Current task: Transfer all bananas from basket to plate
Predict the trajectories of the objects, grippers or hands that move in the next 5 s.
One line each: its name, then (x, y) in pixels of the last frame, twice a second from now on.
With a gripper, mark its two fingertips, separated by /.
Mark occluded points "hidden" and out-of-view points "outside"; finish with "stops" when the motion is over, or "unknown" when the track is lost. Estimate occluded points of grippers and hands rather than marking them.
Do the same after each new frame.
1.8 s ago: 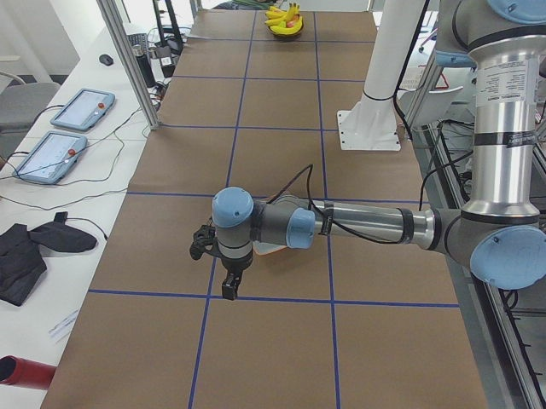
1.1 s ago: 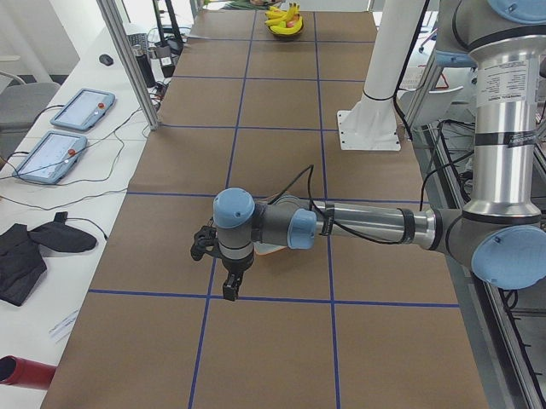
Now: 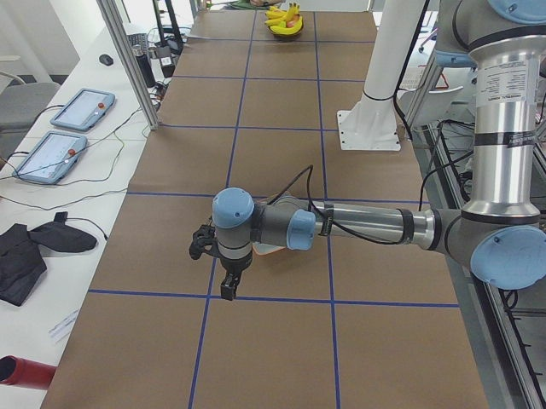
robot's right gripper: outside outside (266, 5)/outside (267, 13)/(264, 7) (269, 21)/(267, 16) (272, 25)/(269, 20) (273, 28)/(271, 23) (274, 29)/(272, 24) stops

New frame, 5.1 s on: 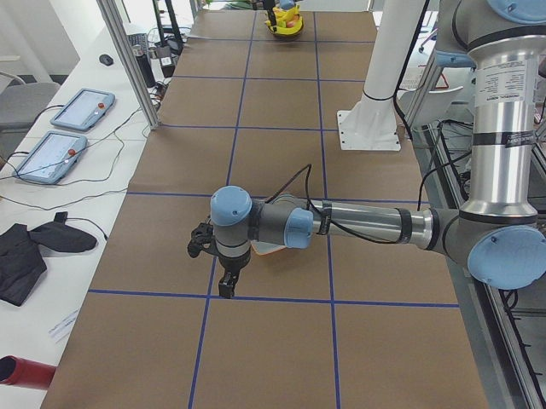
bright yellow banana: (288, 29) (288, 29) (288, 29) (288, 29) (284, 27) (279, 25) (274, 22) (271, 29) (267, 40) (264, 51) (269, 56)
robot's left gripper: (230, 293)/(242, 265) (231, 293)/(242, 265) (231, 293)/(243, 265) (231, 293)/(243, 265) (231, 292)/(243, 264) (230, 291)/(242, 263) (223, 285)/(235, 258) (209, 255)/(219, 229) (211, 193)/(213, 170) (230, 126)/(225, 104) (259, 93)/(255, 72)
robot's right gripper: (276, 31)/(274, 27) (276, 31)/(274, 28) (276, 31)/(274, 28) (275, 31)/(274, 29) (271, 31)/(269, 29) (269, 26)/(267, 24) (261, 21)/(260, 19) (250, 33)/(250, 32) (245, 47)/(246, 46) (243, 48)/(245, 48) (250, 56)/(251, 56)

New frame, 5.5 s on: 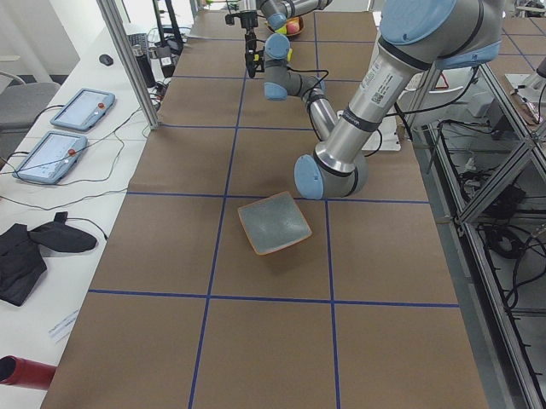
bright yellow banana: (274, 61) (274, 62) (273, 62) (273, 63) (273, 63) (272, 63) (270, 64) (269, 65) (268, 66) (258, 90) (250, 133)
robot's left gripper: (272, 80)/(268, 59) (273, 75)/(269, 54) (274, 76)/(269, 56) (277, 77)/(273, 57) (279, 77)/(275, 57) (278, 75)/(275, 58) (278, 72)/(276, 62) (278, 72)/(276, 64) (277, 73)/(275, 65) (265, 94)/(263, 86) (256, 138)/(252, 130)
robot's right gripper: (253, 60)/(254, 60) (254, 62)/(256, 62) (254, 61)/(256, 61) (254, 62)/(255, 61) (254, 61)/(255, 61) (254, 61)/(256, 61) (255, 61)/(256, 61) (253, 59)/(256, 59) (252, 57)/(256, 57) (244, 49)/(249, 49) (236, 46)/(242, 45)

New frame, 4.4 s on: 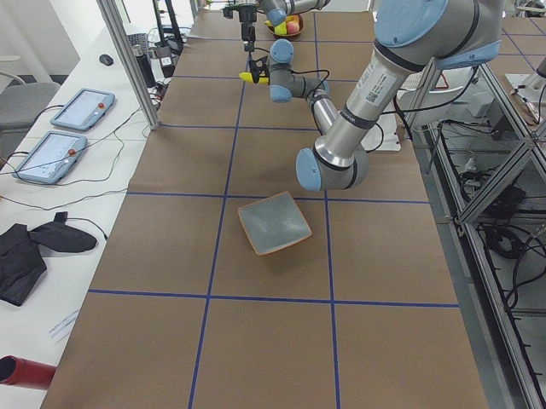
bright yellow banana: (260, 78) (252, 122) (245, 165) (244, 193) (248, 206) (253, 214) (258, 216) (264, 217) (270, 217) stops
robot's left gripper: (269, 85)/(267, 77) (257, 125)/(254, 117) (259, 169)/(254, 161) (261, 197)/(256, 189) (262, 212)/(257, 204) (267, 218)/(262, 210) (275, 220)/(268, 211) (277, 215)/(264, 196) (249, 214)/(239, 191) (224, 218)/(219, 195) (219, 215)/(214, 193)
robot's right gripper: (247, 52)/(251, 52) (238, 46)/(244, 46) (233, 46)/(239, 45) (232, 47)/(238, 46) (232, 48)/(238, 46) (232, 48)/(238, 46) (232, 48)/(238, 46) (231, 46)/(237, 45) (230, 39)/(234, 35) (236, 22)/(237, 16) (252, 7)/outside

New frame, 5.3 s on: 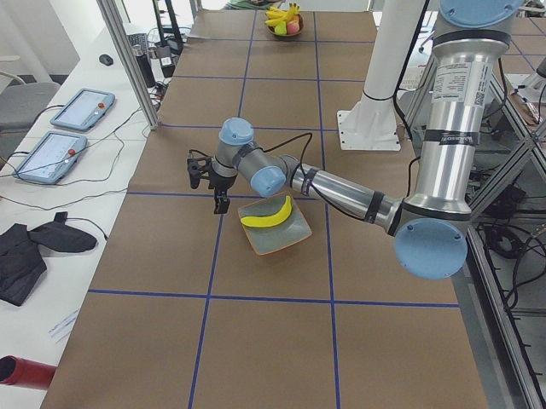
robot's right gripper: (260, 5)/outside (263, 9)/(261, 1) (266, 12)/(265, 3) (268, 15)/(266, 7) (268, 17)/(267, 10) stops

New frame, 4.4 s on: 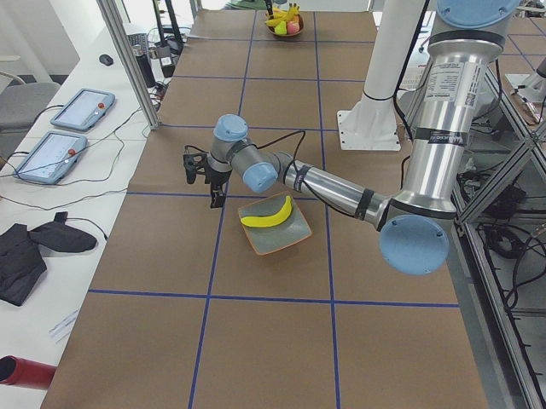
golden yellow banana: (279, 14) (280, 9) (281, 4) (282, 1) hidden hidden (244, 34) (254, 50) (264, 56) (269, 59) (272, 60)
robot's left gripper: (213, 206)/(208, 184) (213, 206)/(208, 184) (213, 206)/(208, 184) (213, 207)/(208, 184) (216, 202)/(210, 180) (209, 177)/(205, 155) (216, 139)/(215, 118) (237, 108)/(235, 86) (257, 89)/(251, 67) (271, 75)/(264, 54) (274, 74)/(268, 52)
robot's right gripper: (272, 18)/(271, 13) (270, 16)/(269, 13) (270, 11)/(269, 7) outside outside (232, 10)/(233, 6) (227, 34)/(228, 32) (238, 53)/(240, 52) (251, 59)/(253, 58) (254, 61)/(256, 60) (256, 60)/(258, 59)

